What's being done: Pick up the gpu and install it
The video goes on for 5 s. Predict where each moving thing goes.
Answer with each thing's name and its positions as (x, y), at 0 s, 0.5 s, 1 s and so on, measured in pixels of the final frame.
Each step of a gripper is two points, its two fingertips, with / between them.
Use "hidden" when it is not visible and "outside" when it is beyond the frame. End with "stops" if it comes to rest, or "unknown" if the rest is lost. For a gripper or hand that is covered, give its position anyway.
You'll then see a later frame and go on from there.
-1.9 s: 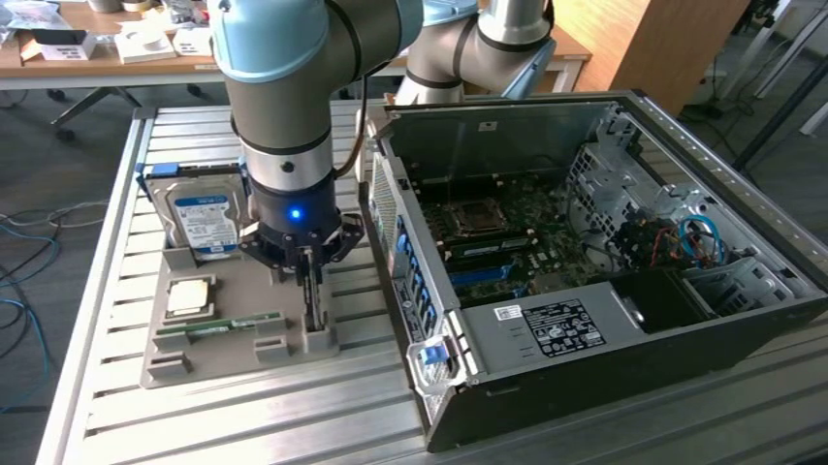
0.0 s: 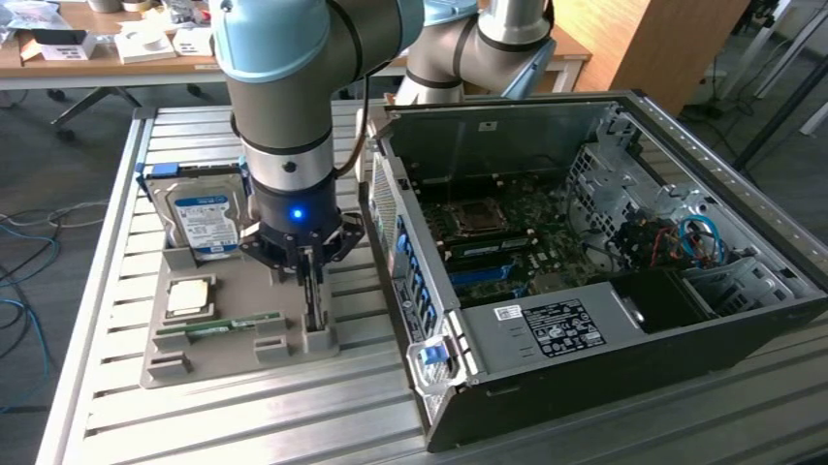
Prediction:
graphics card: (312, 289) (311, 286) (311, 282) (310, 277) (309, 270) (308, 262) (307, 255) (306, 247) (305, 239) (304, 231) (303, 222)
gripper: (320, 279)/(306, 281) (320, 277)/(306, 279) (319, 273)/(305, 275) (319, 267)/(304, 269) (318, 260)/(304, 262) (317, 252)/(302, 254) (316, 242)/(301, 244) (315, 234)/(300, 236) (314, 226)/(298, 228) (313, 218)/(297, 220) (313, 211)/(296, 212)

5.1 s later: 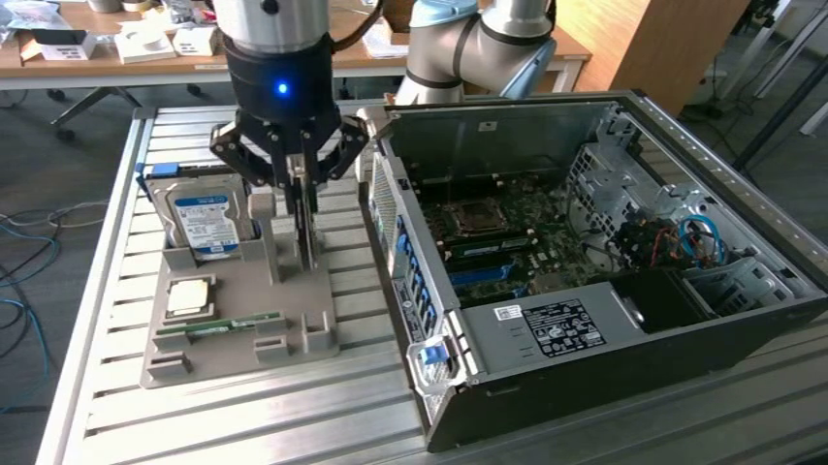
graphics card: (303, 220) (302, 210) (301, 201) (300, 192) (300, 187) (299, 181) (298, 177) (298, 173) (298, 170) (297, 163) (296, 160)
gripper: (312, 209)/(296, 210) (312, 200)/(295, 202) (311, 192)/(293, 194) (310, 185)/(292, 186) (309, 177)/(291, 179) (309, 172)/(291, 173) (309, 172)/(291, 173) (308, 171)/(290, 172) (308, 164)/(289, 165) (307, 156)/(288, 157) (307, 154)/(288, 155)

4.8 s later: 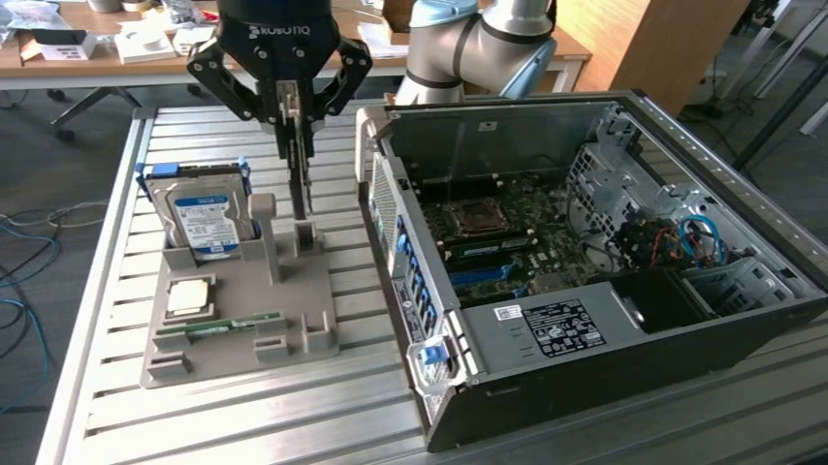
graphics card: (296, 160) (296, 160) (298, 160) (302, 160) (311, 159) (321, 158) (332, 157) (344, 156) (354, 155) (365, 153) (377, 153)
gripper: (307, 154)/(288, 155) (307, 154)/(288, 155) (307, 154)/(288, 155) (311, 153)/(292, 155) (318, 153)/(300, 154) (329, 152)/(310, 153) (340, 151)/(321, 152) (350, 150)/(332, 151) (360, 149)/(342, 150) (371, 147)/(353, 149) (381, 146)/(364, 147)

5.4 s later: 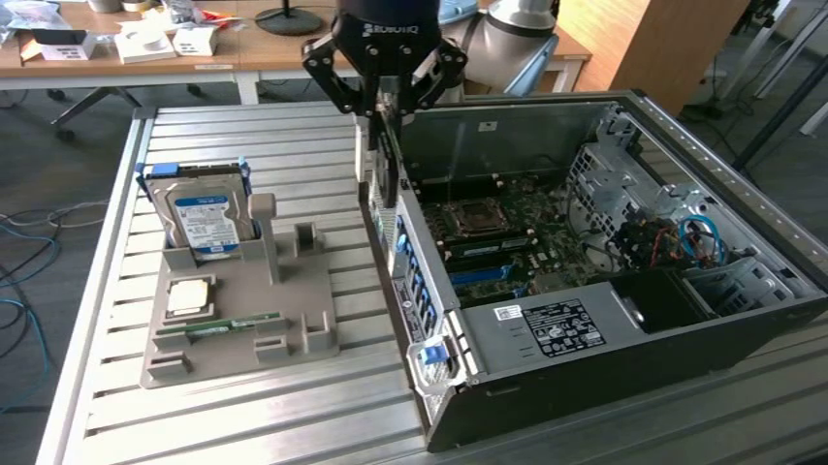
graphics card: (386, 151) (400, 150) (416, 149) (430, 147) (443, 146) (457, 144) (472, 142) (485, 141) (498, 139) (510, 138) (522, 136)
gripper: (390, 145)/(373, 146) (402, 143)/(385, 144) (416, 142)/(400, 143) (431, 140)/(414, 141) (444, 138)/(428, 139) (458, 137)/(443, 138) (472, 136)/(456, 137) (485, 134)/(470, 135) (498, 133)/(483, 134) (510, 132)/(495, 133) (522, 131)/(507, 132)

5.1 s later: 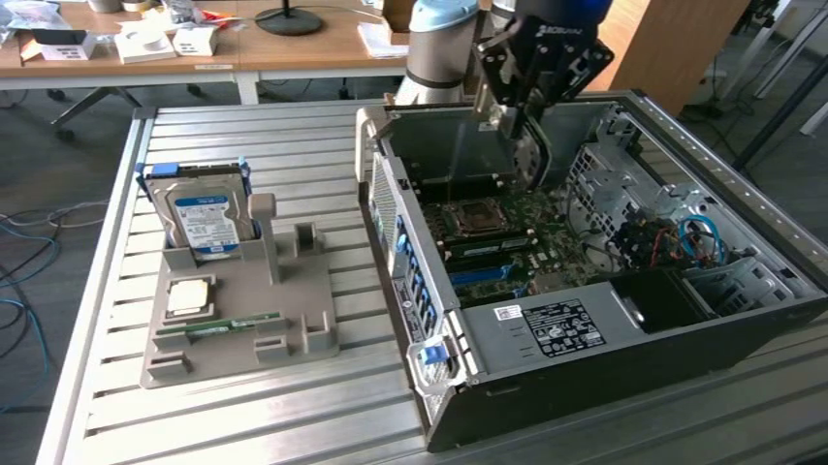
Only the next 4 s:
graphics card: (524, 136) (537, 134) (550, 133) (563, 131) (573, 130) (581, 130) (583, 129) stops
gripper: (524, 131)/(510, 132) (538, 129)/(524, 130) (552, 128)/(538, 129) (565, 127)/(551, 128) (576, 126)/(563, 127) (585, 125)/(572, 126) stops

